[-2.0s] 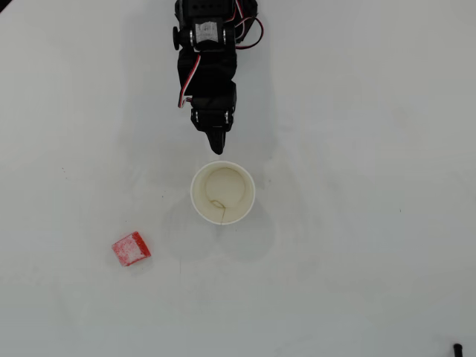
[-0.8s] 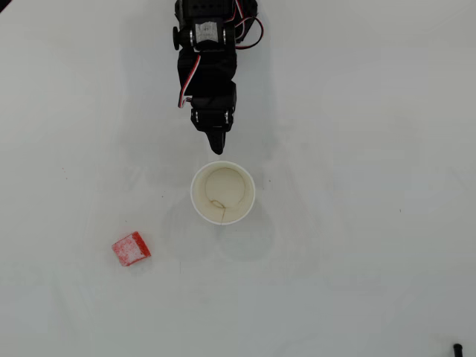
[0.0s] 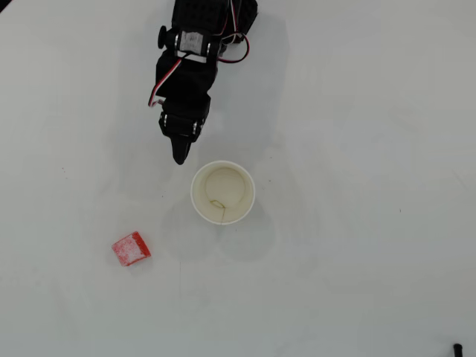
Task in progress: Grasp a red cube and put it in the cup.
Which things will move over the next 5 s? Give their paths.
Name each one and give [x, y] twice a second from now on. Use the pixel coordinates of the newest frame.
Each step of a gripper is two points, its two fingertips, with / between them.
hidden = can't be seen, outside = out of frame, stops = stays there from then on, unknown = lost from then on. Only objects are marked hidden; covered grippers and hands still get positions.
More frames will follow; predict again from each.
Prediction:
gripper: [182, 161]/[182, 161] [160, 200]/[160, 200] [167, 220]/[174, 225] [154, 241]/[166, 250] [143, 244]/[168, 253] [137, 251]/[172, 261] [156, 240]/[190, 249] [151, 251]/[185, 260] [122, 256]/[156, 268] [117, 262]/[150, 275] [120, 265]/[153, 278]

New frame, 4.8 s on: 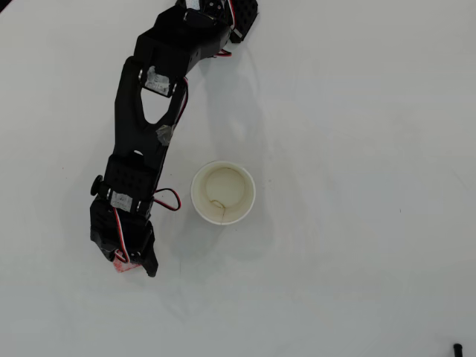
red cube: [129, 255] [135, 254] [135, 254] [136, 255] [139, 256] [142, 257] [143, 257] [141, 257] [137, 258] [133, 256] [137, 259]
gripper: [116, 264]/[149, 277] [121, 268]/[154, 280] [118, 273]/[153, 285] [110, 272]/[148, 287] [118, 266]/[156, 280] [125, 265]/[163, 277] [122, 270]/[161, 282] [126, 264]/[164, 276] [127, 268]/[144, 274] [124, 269]/[138, 273] [128, 270]/[142, 275]

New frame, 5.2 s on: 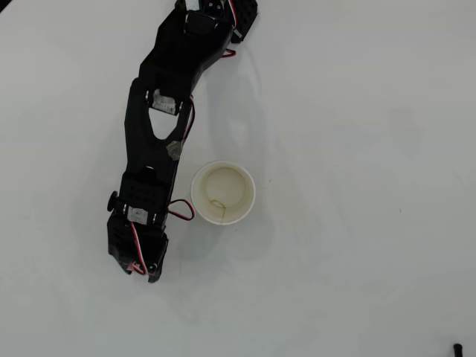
red cube: [141, 262] [136, 275] [151, 267] [171, 252] [188, 237] [197, 217] [207, 202] [216, 194] [221, 187] [216, 187] [212, 187]
gripper: [132, 278]/[146, 283] [127, 292]/[142, 297] [148, 293]/[163, 299] [169, 275]/[185, 279] [185, 263]/[202, 267] [196, 245]/[213, 248] [202, 230]/[219, 233] [212, 223]/[229, 225] [216, 218]/[233, 220] [204, 218]/[221, 220] [205, 218]/[222, 220]

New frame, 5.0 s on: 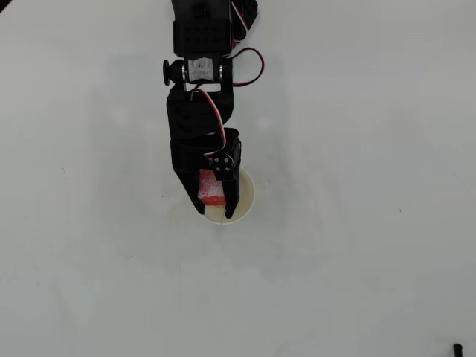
red cube: [212, 187] [217, 191] [222, 195] stops
gripper: [205, 218]/[222, 220] [201, 218]/[218, 221] [201, 217]/[231, 221] [187, 213]/[216, 221] [156, 194]/[165, 203] [154, 173]/[155, 175] [167, 168]/[167, 168] [184, 154]/[184, 154] [195, 142]/[195, 142] [197, 143]/[197, 144] [203, 145]/[203, 145]

